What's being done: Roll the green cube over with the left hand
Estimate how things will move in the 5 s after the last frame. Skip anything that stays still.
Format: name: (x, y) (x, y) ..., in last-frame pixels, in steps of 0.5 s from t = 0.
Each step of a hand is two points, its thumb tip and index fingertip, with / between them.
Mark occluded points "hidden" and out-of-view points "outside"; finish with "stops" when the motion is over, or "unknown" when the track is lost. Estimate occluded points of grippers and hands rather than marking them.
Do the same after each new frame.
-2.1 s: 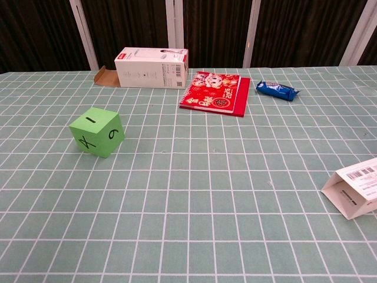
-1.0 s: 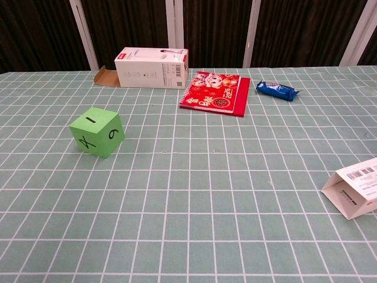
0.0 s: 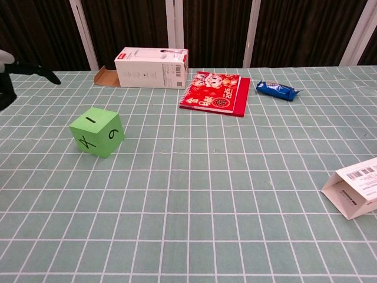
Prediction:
green numbered cube: (98, 131) (98, 131) (98, 131) (97, 131) (94, 130) (89, 128) (83, 126) (80, 126) (73, 127) (69, 127) (67, 126)
left robot hand: (15, 96)/(59, 83) (74, 107)/(108, 100) (97, 117)/(124, 111) (93, 125)/(119, 120) (87, 125)/(113, 120) (83, 119)/(107, 115) (77, 110)/(99, 106) (70, 110)/(92, 106) (58, 109)/(81, 105) (47, 107)/(70, 104) (41, 106)/(65, 102)

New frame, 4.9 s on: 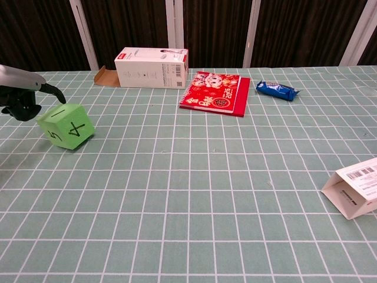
green numbered cube: (66, 126) (69, 126) (69, 126) (69, 126) (69, 126) (67, 126) (67, 126) (67, 126) (66, 128) (61, 129) (62, 132)
left robot hand: (40, 107)/(64, 103) (46, 102)/(70, 97) (55, 105)/(76, 100) (52, 109)/(73, 105) (44, 107)/(65, 104) (31, 106)/(54, 103) (39, 104)/(60, 100) (43, 107)/(64, 104) (43, 110)/(64, 106) (26, 114)/(49, 111) (21, 119)/(46, 114)

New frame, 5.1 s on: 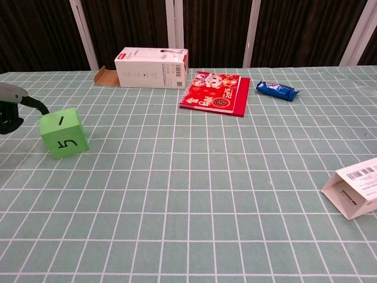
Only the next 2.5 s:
green numbered cube: (63, 133) (64, 137) (76, 140) (86, 143) (92, 144) (93, 144)
left robot hand: (22, 120)/(47, 115) (11, 130)/(39, 123) (23, 140)/(51, 129) (33, 147)/(60, 136) (24, 145)/(56, 140) outside

